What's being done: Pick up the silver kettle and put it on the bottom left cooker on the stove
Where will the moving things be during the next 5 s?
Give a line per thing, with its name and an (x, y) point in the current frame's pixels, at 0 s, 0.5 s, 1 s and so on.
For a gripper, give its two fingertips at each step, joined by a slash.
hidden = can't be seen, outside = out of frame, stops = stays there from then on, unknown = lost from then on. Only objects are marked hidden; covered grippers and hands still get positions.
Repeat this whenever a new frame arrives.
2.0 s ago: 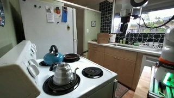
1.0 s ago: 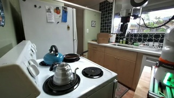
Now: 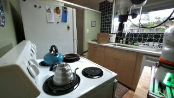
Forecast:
gripper: (121, 34)/(119, 35) (112, 37)/(114, 38) (98, 43)/(102, 44) (85, 48)/(87, 50) (76, 51)/(77, 53) (75, 51)/(76, 53) (73, 52)/(73, 55) (71, 57)/(69, 60) (68, 59)/(64, 63) (66, 61)/(62, 65) (65, 63)/(62, 65)

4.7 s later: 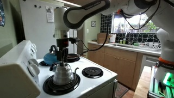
silver kettle: (64, 74) (64, 74) (65, 72) (67, 67) (74, 62) (82, 61) (88, 63) (92, 65) stops
gripper: (65, 62)/(62, 66) (65, 63)/(63, 65) (65, 61)/(63, 63) (66, 56)/(64, 58) (74, 51)/(72, 53) (83, 52)/(80, 53) (90, 55)/(88, 56) (93, 57)/(90, 58) (93, 57)/(91, 59) (93, 58)/(91, 59) (94, 55)/(89, 57)

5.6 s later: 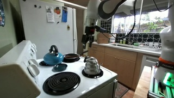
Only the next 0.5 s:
gripper: (90, 47)/(84, 49) (88, 43)/(83, 44)

